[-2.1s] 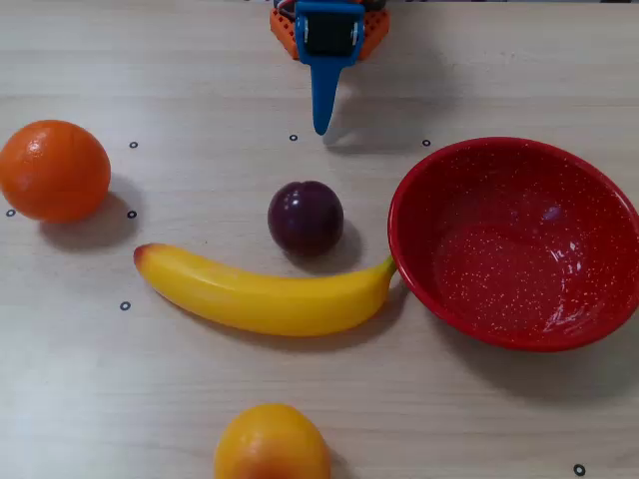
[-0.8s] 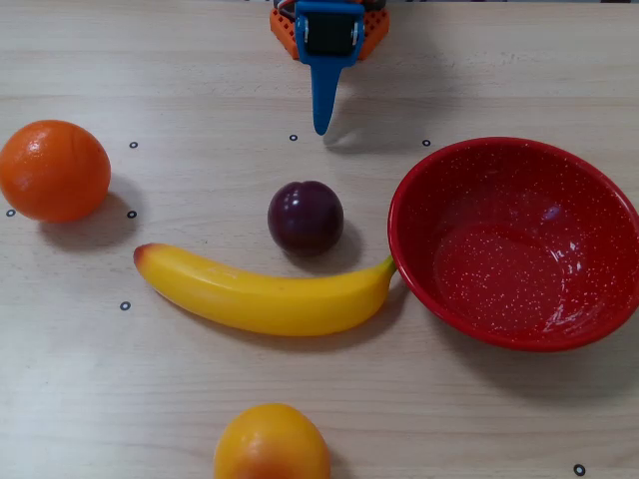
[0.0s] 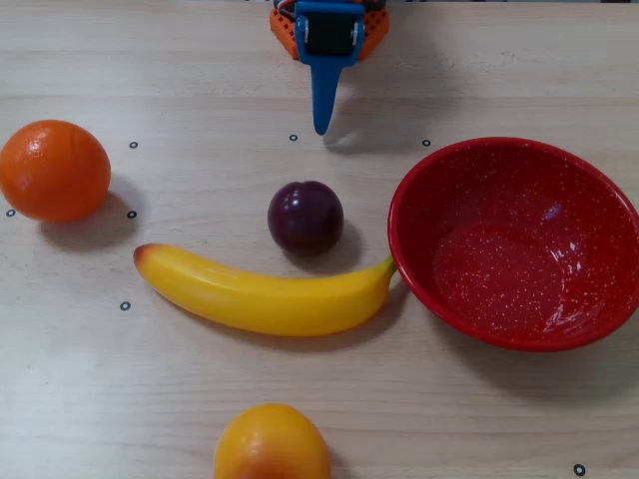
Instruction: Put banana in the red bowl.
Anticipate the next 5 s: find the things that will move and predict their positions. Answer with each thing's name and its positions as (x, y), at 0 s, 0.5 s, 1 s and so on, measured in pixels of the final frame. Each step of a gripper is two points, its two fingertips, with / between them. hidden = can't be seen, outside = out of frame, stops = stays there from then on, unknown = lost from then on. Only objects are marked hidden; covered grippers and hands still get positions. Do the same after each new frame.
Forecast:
blue robot gripper: (321, 133)/(321, 131) (320, 122)/(320, 120) (316, 95)/(315, 93) (297, 98)/(298, 94) (278, 101)/(282, 95) (255, 155)/(261, 140) (232, 209)/(241, 186) (239, 247)/(246, 221) (246, 285)/(251, 257) (263, 305)/(265, 268) (282, 315)/(282, 264)

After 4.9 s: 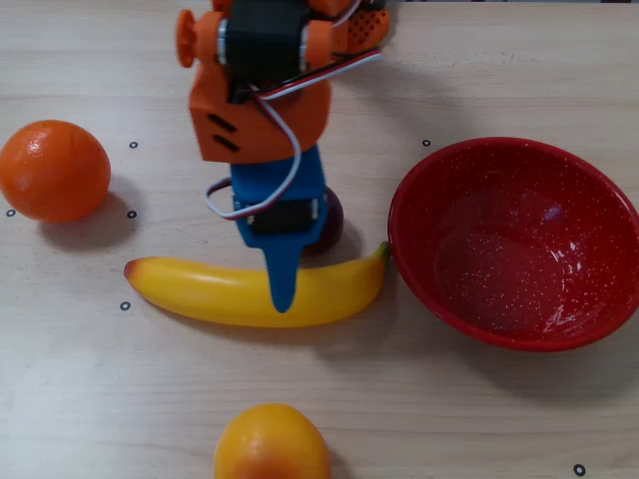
yellow banana: (259, 293) (258, 299) (258, 300) (255, 304) (249, 308) (245, 308) (245, 306) (245, 306) (234, 301) (208, 266) (203, 202)
blue robot gripper: (283, 310)/(283, 263) (280, 331)/(280, 268) (284, 349)/(280, 278) (280, 363)/(273, 288) (273, 363)/(267, 293) (270, 356)/(265, 294) (267, 356)/(264, 293) (265, 356)/(262, 293) (254, 353)/(253, 288) (229, 324)/(236, 255) (224, 259)/(233, 194)

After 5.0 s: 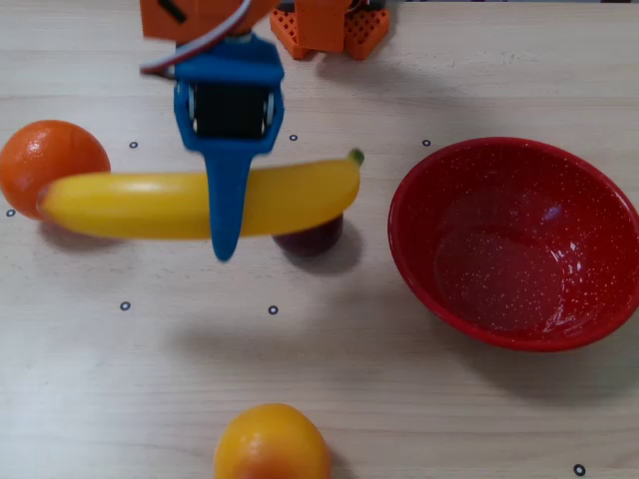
yellow banana: (203, 202) (205, 110) (218, 52) (262, 56) (351, 85) (441, 113) (481, 163) (492, 192) (528, 197) (546, 190) (556, 202)
blue robot gripper: (224, 259)/(233, 194) (225, 160)/(238, 101) (243, 98)/(254, 44) (294, 97)/(291, 46) (403, 115)/(370, 67) (513, 133)/(450, 88) (551, 177)/(481, 135) (555, 201)/(487, 165) (579, 213)/(493, 184) (593, 213)/(506, 194) (514, 202)/(493, 199)

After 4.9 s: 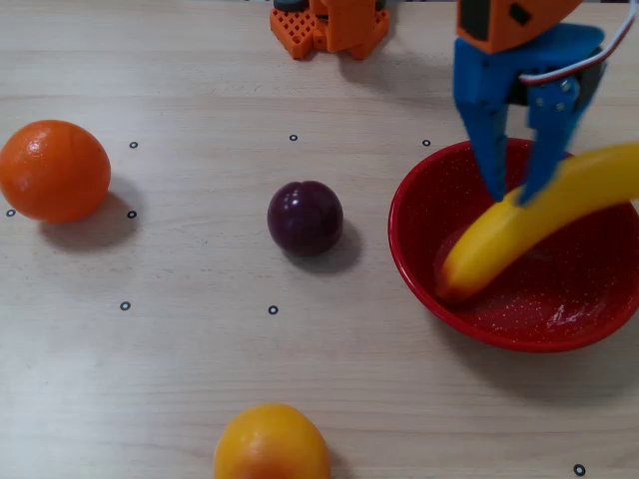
blue robot gripper: (522, 204)/(499, 201) (480, 195)/(469, 194) (425, 163)/(416, 162) (369, 130)/(364, 129) (323, 110)/(321, 109) (318, 134)/(316, 132) (319, 135)/(317, 133) (326, 135)/(324, 134) stops

